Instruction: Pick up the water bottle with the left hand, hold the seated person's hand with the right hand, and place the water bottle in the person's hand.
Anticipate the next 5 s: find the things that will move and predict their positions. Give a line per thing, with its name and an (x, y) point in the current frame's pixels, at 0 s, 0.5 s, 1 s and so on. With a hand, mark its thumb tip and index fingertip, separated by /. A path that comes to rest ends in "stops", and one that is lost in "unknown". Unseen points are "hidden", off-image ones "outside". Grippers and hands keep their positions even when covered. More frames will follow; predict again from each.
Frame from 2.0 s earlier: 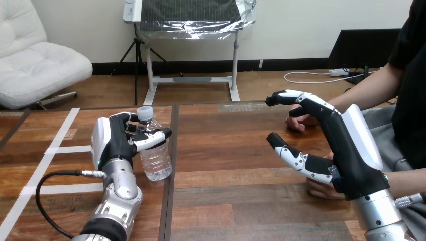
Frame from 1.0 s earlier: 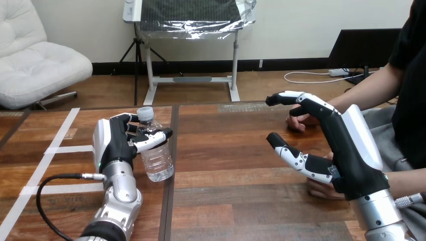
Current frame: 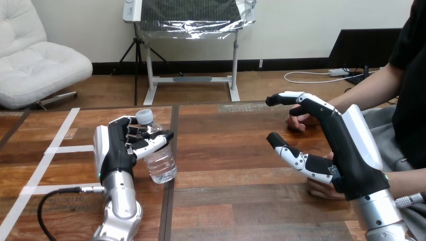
clear plastic water bottle: (155, 148) (160, 147) (164, 145) (166, 135) (168, 124) (172, 115) (174, 123) stops
left robot hand: (172, 135)/(144, 122) (176, 133)/(147, 120) (180, 132)/(148, 118) (182, 123)/(150, 106) (184, 113)/(152, 93) (190, 105)/(158, 85) (190, 111)/(164, 91) (190, 112)/(163, 94) stops
right robot hand: (270, 136)/(268, 102) (270, 136)/(268, 102) (270, 136)/(268, 101) (268, 147)/(266, 107) (269, 160)/(266, 114) (306, 182)/(298, 120) (332, 192)/(320, 131) (349, 200)/(334, 141) (362, 209)/(345, 150) (371, 217)/(352, 159) (381, 225)/(360, 167)

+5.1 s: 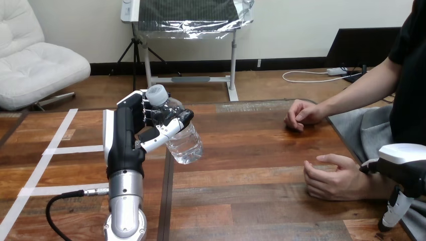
right robot hand: (383, 227)/(361, 169) (386, 225)/(367, 168) (388, 224)/(371, 168) (390, 223)/(374, 169) (387, 220)/(369, 167) (387, 218)/(369, 166) (386, 218)/(369, 166) (386, 217)/(369, 165) (384, 216)/(370, 164) (379, 209)/(371, 161) (365, 194)/(363, 158)
human hand (nearer to camera) on the right: (317, 158)/(306, 162) (316, 158)/(305, 162) (315, 158)/(305, 161) (314, 158)/(305, 161) (311, 157)/(302, 160) (310, 153)/(301, 156) (310, 154)/(301, 157) (309, 154)/(301, 157) (309, 152)/(300, 156) (309, 149)/(301, 152) (309, 147)/(300, 150)

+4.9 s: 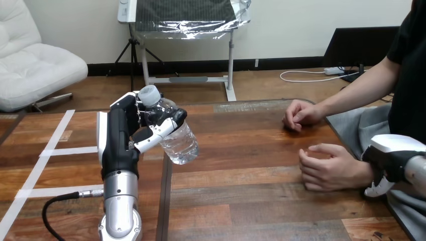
right robot hand: (365, 194)/(363, 158) (365, 193)/(363, 158) (365, 193)/(363, 158) (363, 192)/(363, 157) (362, 190)/(363, 156) (361, 189)/(363, 155) (360, 187)/(362, 154) (359, 187)/(361, 152) (356, 187)/(359, 150) (354, 187)/(358, 147) (352, 185)/(357, 144)
human hand (nearer to camera) on the right: (309, 148)/(300, 150) (310, 146)/(301, 148) (311, 144)/(302, 146) (312, 143)/(303, 145) (312, 142)/(304, 144) (313, 141)/(305, 142) (314, 139)/(306, 141) (314, 138)/(306, 139) (312, 136)/(305, 138) (311, 135)/(303, 136) (309, 133)/(303, 133)

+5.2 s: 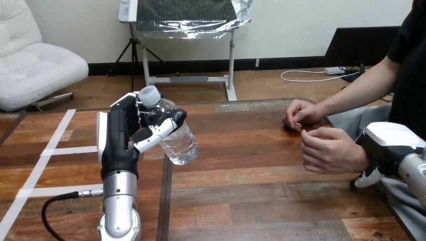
clear plastic water bottle: (168, 127) (170, 127) (173, 127) (180, 126) (189, 124) (204, 119) (220, 114) (232, 109) (244, 103) (251, 99) (258, 95)
left robot hand: (184, 114)/(157, 97) (187, 114)/(160, 96) (191, 115)/(163, 96) (198, 114)/(170, 94) (207, 112)/(179, 91) (223, 108)/(193, 85) (240, 105)/(209, 79) (253, 99)/(220, 71) (268, 93)/(234, 65) (275, 90)/(240, 61) (283, 86)/(247, 56)
right robot hand: (351, 184)/(356, 142) (348, 180)/(354, 138) (344, 173)/(351, 131) (340, 165)/(348, 121) (336, 158)/(344, 112) (331, 150)/(338, 102) (325, 142)/(332, 92) (320, 136)/(326, 85) (314, 135)/(319, 83) (311, 136)/(316, 83) (308, 136)/(312, 83)
human hand (nearer to camera) on the right: (308, 132)/(303, 132) (306, 129)/(300, 128) (304, 122)/(297, 120) (300, 114)/(294, 113) (295, 106)/(290, 107) (289, 101)/(283, 103) (283, 99)/(276, 99) (279, 93)/(268, 111) (271, 92)/(260, 123) (272, 90)/(254, 119) (273, 89)/(249, 116)

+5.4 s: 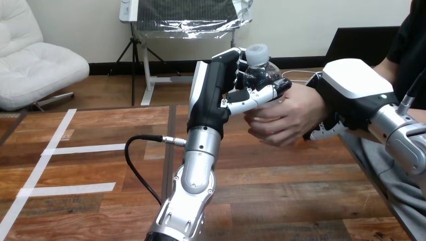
clear plastic water bottle: (264, 92) (269, 90) (271, 89) (272, 90) (273, 91) (274, 103) (274, 115) (275, 123) (275, 127) (279, 132) (289, 140)
left robot hand: (289, 83)/(252, 53) (295, 82)/(258, 51) (298, 81)/(261, 50) (299, 82)/(262, 50) (300, 83)/(263, 51) (304, 82)/(264, 42) (309, 80)/(265, 34) (308, 82)/(261, 30) (297, 88)/(251, 35) (281, 92)/(238, 38) (257, 93)/(219, 37)
right robot hand: (305, 136)/(309, 83) (307, 137)/(311, 83) (308, 138)/(311, 83) (309, 138)/(312, 83) (311, 138)/(312, 84) (311, 146)/(306, 90) (311, 154)/(299, 96) (308, 160)/(295, 98) (301, 162)/(295, 95) (292, 158)/(297, 84) (280, 144)/(302, 60)
human hand (nearer to camera) on the right: (274, 88)/(245, 113) (279, 86)/(251, 111) (281, 85)/(253, 111) (282, 86)/(254, 111) (283, 87)/(254, 113) (283, 96)/(256, 121) (283, 105)/(258, 130) (283, 113)/(259, 137) (283, 117)/(259, 140) (286, 122)/(263, 145) (293, 130)/(272, 152)

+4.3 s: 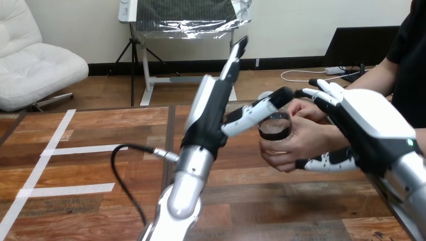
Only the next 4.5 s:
clear plastic water bottle: (275, 129) (285, 137) (302, 144) (318, 151) (323, 153) (326, 152) (324, 153) (324, 153) stops
left robot hand: (291, 92)/(245, 38) (267, 93)/(226, 37) (224, 92)/(203, 41) (186, 104)/(180, 58) (177, 113)/(175, 67) (178, 113)/(180, 68) (178, 112)/(179, 72) (178, 111)/(180, 77) stops
right robot hand: (297, 164)/(295, 94) (285, 150)/(300, 70) (290, 119)/(308, 47) (298, 106)/(307, 47) (294, 110)/(290, 69) (285, 112)/(270, 97) (281, 111)/(265, 98) (278, 111)/(261, 99) (282, 111)/(267, 93) (283, 111)/(268, 93)
human hand (nearer to camera) on the right: (284, 119)/(260, 142) (290, 127)/(269, 149) (306, 136)/(283, 152) (322, 145)/(294, 157) (327, 149)/(299, 162) (330, 150)/(303, 164) (329, 150)/(302, 165) (329, 150)/(302, 165) (328, 150)/(300, 165) (326, 150)/(297, 166)

